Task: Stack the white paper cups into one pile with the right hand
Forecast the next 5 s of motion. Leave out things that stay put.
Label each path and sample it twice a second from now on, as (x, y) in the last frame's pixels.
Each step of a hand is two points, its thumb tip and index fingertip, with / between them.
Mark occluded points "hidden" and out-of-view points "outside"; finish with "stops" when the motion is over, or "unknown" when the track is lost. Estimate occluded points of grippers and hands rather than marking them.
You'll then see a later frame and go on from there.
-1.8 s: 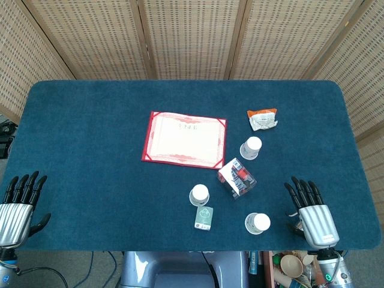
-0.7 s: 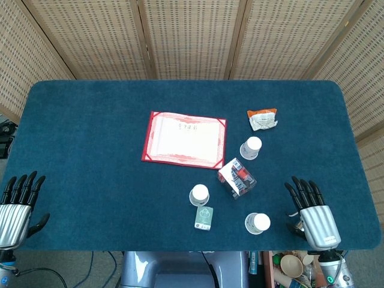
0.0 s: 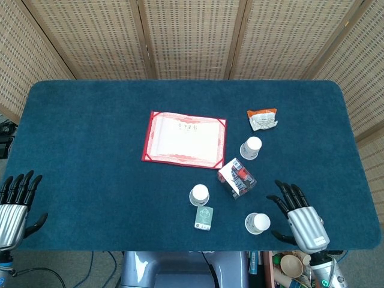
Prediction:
white paper cup: (257, 223) (257, 223) (257, 223) (257, 223) (257, 223) (258, 224) (257, 221) (247, 212) (225, 206) (208, 205) (199, 200)
right robot hand: (271, 232)/(267, 197) (257, 242)/(250, 211) (257, 239)/(250, 209) (258, 236)/(252, 208) (259, 235)/(253, 209) (260, 234)/(255, 211) (259, 232)/(256, 211) (250, 224)/(246, 202) (229, 219)/(224, 197) (212, 218)/(206, 196) (203, 212)/(197, 191)

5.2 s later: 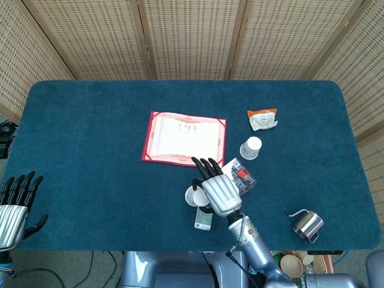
white paper cup: (251, 148) (251, 148) (251, 148) (251, 148) (251, 148) (251, 148) (251, 148) (251, 149) (249, 149) (243, 143) (230, 151)
left robot hand: (47, 215)/(42, 176) (49, 216)/(45, 178) (49, 217)/(46, 178) (48, 216)/(45, 178) (46, 214)/(42, 176) (47, 214)/(45, 176) (48, 214)/(47, 176) (50, 215)/(49, 177) (51, 215)/(50, 178) stops
right robot hand: (200, 208)/(194, 188) (200, 205)/(194, 185) (207, 196)/(196, 167) (221, 177)/(212, 147) (240, 154)/(235, 123) (248, 155)/(245, 125) (253, 154)/(250, 127) (253, 155)/(251, 131) (252, 156)/(250, 132) (247, 151)/(244, 127) (236, 162)/(231, 137)

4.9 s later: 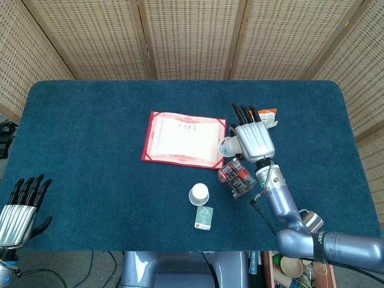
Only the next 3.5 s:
white paper cup: (231, 146) (228, 172) (214, 192) (208, 196) (205, 194) (201, 192) stops
right robot hand: (236, 156)/(232, 131) (236, 184)/(229, 160) (221, 202)/(214, 181) (215, 205)/(207, 184) (210, 204)/(203, 183) (207, 202)/(199, 182) (210, 203)/(197, 175) (238, 207)/(227, 171)

